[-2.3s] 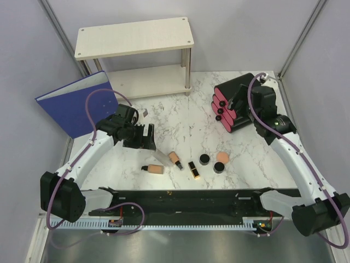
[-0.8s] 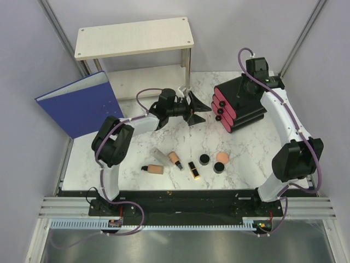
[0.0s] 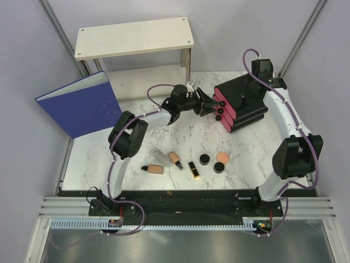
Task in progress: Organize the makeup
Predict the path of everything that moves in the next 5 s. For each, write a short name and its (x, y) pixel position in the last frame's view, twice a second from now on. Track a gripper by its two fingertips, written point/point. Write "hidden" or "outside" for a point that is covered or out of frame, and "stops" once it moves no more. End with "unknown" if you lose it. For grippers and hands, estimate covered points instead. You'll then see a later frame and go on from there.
pink top drawer with black knob: (232, 100) (232, 100) (232, 100) (219, 107) (216, 108) stops
robot's left gripper: (216, 110)/(220, 104) (219, 109)/(223, 102) (223, 106)/(225, 102) (208, 114)/(210, 110) (202, 117)/(204, 114) (196, 121)/(201, 114) (171, 118)/(183, 117) (138, 161)/(154, 162) (143, 155)/(158, 160) (147, 155)/(158, 167) (151, 160)/(159, 172)
robot's right gripper: (245, 97)/(245, 97) (244, 97)/(244, 97) (243, 96)/(243, 96) (242, 95)/(242, 95) (241, 95)/(241, 95) (240, 95)/(240, 95) (239, 96)/(239, 96) (233, 96)/(233, 96) (231, 97)/(231, 97) stops

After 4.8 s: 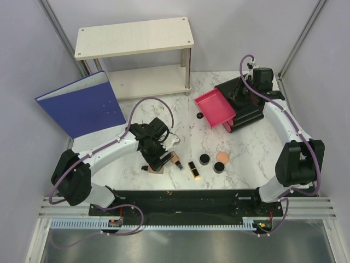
beige foundation bottle with black cap: (153, 169) (153, 170) (152, 171) (155, 162) (180, 139) (208, 115) (215, 108) (213, 111) stops
robot's left gripper: (150, 159)/(159, 171) (153, 163)/(160, 174) (154, 167)/(157, 172) (156, 159)/(160, 163) (191, 128)/(195, 131) (215, 110)/(220, 112) (216, 98)/(221, 98) (213, 108)/(218, 107) (211, 104)/(220, 104) (186, 93)/(200, 99) (162, 145)/(175, 150)
robot's right gripper: (229, 97)/(229, 97) (229, 98)/(229, 98) (229, 98)/(229, 98) (227, 96)/(227, 96) (227, 96)/(227, 96) (228, 98)/(228, 98) (229, 99)/(229, 99) (229, 99)/(229, 99) (230, 99)/(230, 99) (241, 100)/(241, 100) (246, 100)/(246, 100)

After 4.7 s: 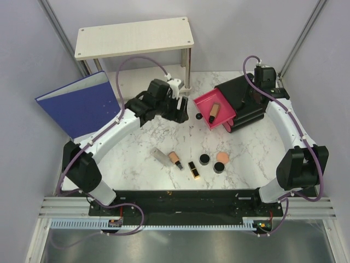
clear plastic bottle: (161, 157) (161, 157) (161, 157) (161, 157) (161, 157) (162, 157) (164, 155) (168, 144) (187, 119) (210, 99) (211, 96)
beige foundation tube with grey cap: (176, 160) (176, 160) (176, 160) (176, 160) (176, 160) (179, 159) (183, 157) (186, 155) stops
robot's left gripper: (174, 113)/(188, 118) (161, 147)/(174, 152) (157, 147)/(170, 153) (156, 152)/(167, 161) (154, 151)/(168, 158) (157, 150)/(162, 165) (161, 150)/(163, 162) (158, 150)/(159, 157) (188, 110)/(192, 117) (205, 101)/(210, 106) (205, 101)/(211, 106)
robot's right gripper: (245, 100)/(245, 100) (246, 100)/(246, 100) (245, 98)/(245, 98) (242, 97)/(242, 97) (241, 97)/(241, 97) (240, 96)/(240, 96) stops

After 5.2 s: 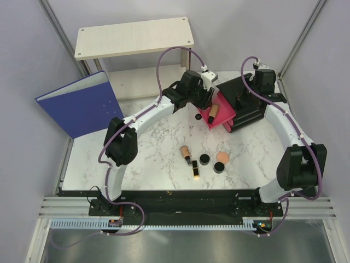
clear plastic bottle: (211, 97) (208, 105) stops
beige foundation tube with grey cap: (186, 155) (186, 155) (186, 155) (186, 155) (186, 155) (186, 155) (186, 155) (184, 157) (169, 159) (187, 125) (208, 115)
robot's left gripper: (206, 101)/(211, 105) (203, 99)/(213, 106) (196, 95)/(206, 104) (173, 144)/(182, 156) (174, 148)/(186, 156) (173, 146)/(189, 150) (176, 151)/(192, 152) (181, 150)/(188, 150) (165, 151)/(173, 153) (184, 116)/(191, 119) (212, 102)/(219, 105)

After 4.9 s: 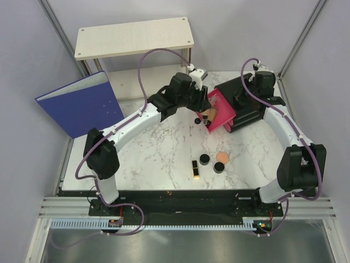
beige foundation tube with grey cap: (206, 114) (215, 117) (218, 117) (218, 117) (218, 122) stops
robot's left gripper: (204, 104)/(211, 106) (222, 108)/(228, 112) (219, 105)/(226, 109) (220, 105)/(227, 110) (219, 105)/(228, 110) (187, 98)/(195, 103) (183, 129)/(186, 131) (190, 126)/(194, 128) (192, 125)/(197, 128) (193, 124)/(199, 127) (197, 120)/(201, 122)

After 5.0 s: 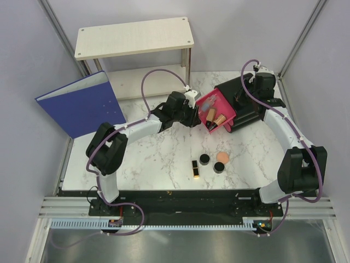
pink top drawer with black knob: (213, 111) (214, 110) (223, 104) (230, 101) (230, 101) (230, 101) (230, 101) (232, 100) stops
beige foundation bottle with black cap: (211, 117) (211, 116) (222, 108) (229, 104) (229, 104) (229, 104) (229, 104) hidden hidden hidden hidden
clear plastic bottle: (208, 105) (208, 104) (218, 96) hidden hidden hidden hidden hidden hidden hidden hidden
beige foundation tube with grey cap: (218, 122) (218, 121) (228, 113) (235, 110) (235, 110) (235, 110) (235, 110) hidden hidden hidden hidden
robot's left gripper: (197, 120)/(201, 122) (197, 118)/(201, 120) (206, 108)/(210, 110) (219, 103)/(223, 105) (217, 104)/(223, 107) (207, 102)/(212, 103) (215, 112)/(215, 112) (228, 109)/(228, 109) (211, 114)/(215, 116) (202, 119)/(207, 115) (214, 114)/(217, 109)

